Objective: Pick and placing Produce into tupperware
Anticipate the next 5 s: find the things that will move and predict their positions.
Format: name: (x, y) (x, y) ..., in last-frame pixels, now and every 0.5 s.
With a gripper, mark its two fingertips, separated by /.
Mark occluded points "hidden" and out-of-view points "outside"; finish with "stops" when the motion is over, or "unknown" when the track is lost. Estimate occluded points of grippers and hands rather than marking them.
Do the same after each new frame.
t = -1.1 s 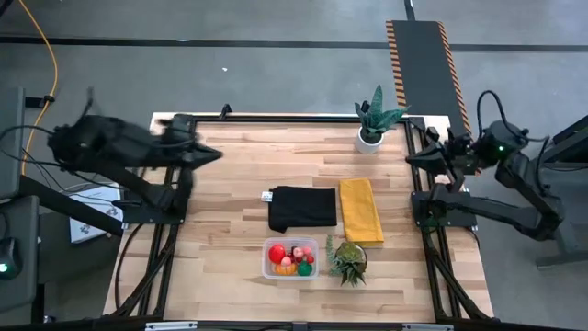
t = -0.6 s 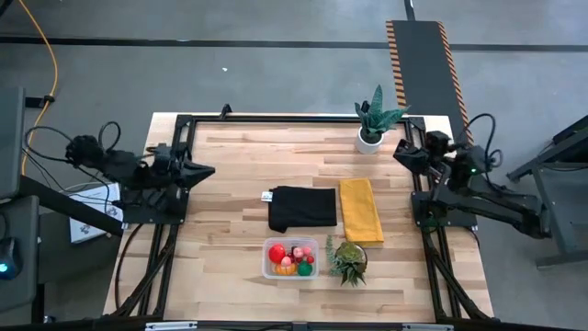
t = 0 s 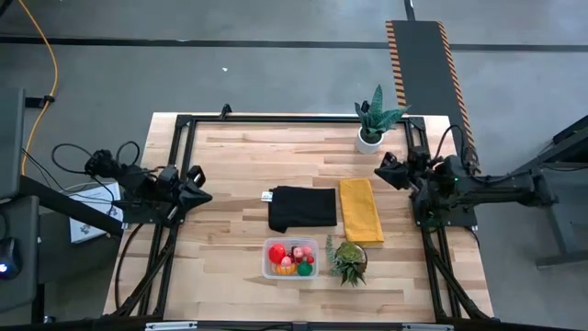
robot's left gripper: (213, 198)/(213, 198) (217, 199)/(217, 199) (219, 200)/(219, 200) (219, 199)/(219, 199) (221, 207)/(221, 207) (223, 209)/(223, 209) (225, 208)/(225, 208) (226, 208)/(226, 208) (218, 230)/(218, 230) (215, 235)/(215, 235) (220, 228)/(220, 228)
robot's right gripper: (374, 171)/(374, 171) (371, 173)/(371, 173) (375, 170)/(375, 170) (380, 170)/(380, 170) (378, 173)/(378, 173) (367, 182)/(367, 182) (365, 185)/(365, 185) stops

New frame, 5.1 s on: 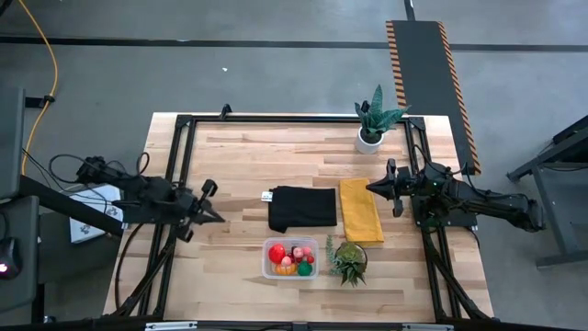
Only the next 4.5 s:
robot's left gripper: (224, 223)/(224, 223) (236, 203)/(236, 203) (234, 196)/(234, 196) stops

